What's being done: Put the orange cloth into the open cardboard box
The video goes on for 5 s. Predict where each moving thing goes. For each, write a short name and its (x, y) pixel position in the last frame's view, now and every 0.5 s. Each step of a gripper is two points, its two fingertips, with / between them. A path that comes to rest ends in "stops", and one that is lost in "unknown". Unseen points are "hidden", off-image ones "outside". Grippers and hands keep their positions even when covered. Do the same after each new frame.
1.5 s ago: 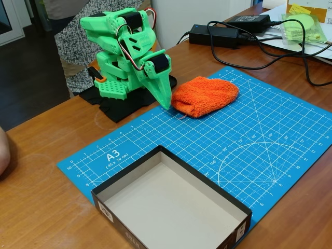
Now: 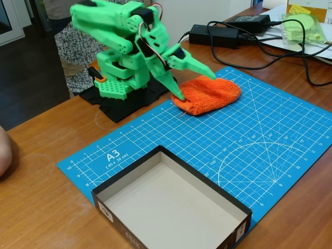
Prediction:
orange cloth: (206, 95) (209, 92) (212, 88) (215, 84) (196, 104) (180, 129) (168, 158) (159, 185) (159, 199) stops
gripper: (184, 98)/(212, 90) (190, 108)/(218, 108) (188, 108)/(189, 108) (196, 93)/(197, 93) (180, 98)/(181, 98) (147, 134)/(148, 135) (143, 163)/(143, 163) (131, 182)/(131, 183) (131, 186)/(136, 197) (134, 184)/(146, 206) (136, 167)/(150, 190)

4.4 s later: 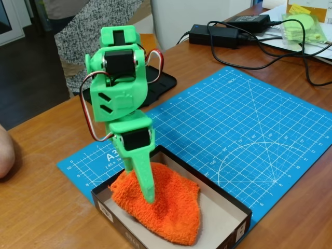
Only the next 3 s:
gripper: (136, 185)/(148, 206) (137, 169)/(150, 193) (165, 104)/(187, 113) (175, 39)/(176, 39) (168, 86)/(168, 86) (169, 105)/(169, 105) (168, 106)/(168, 106)

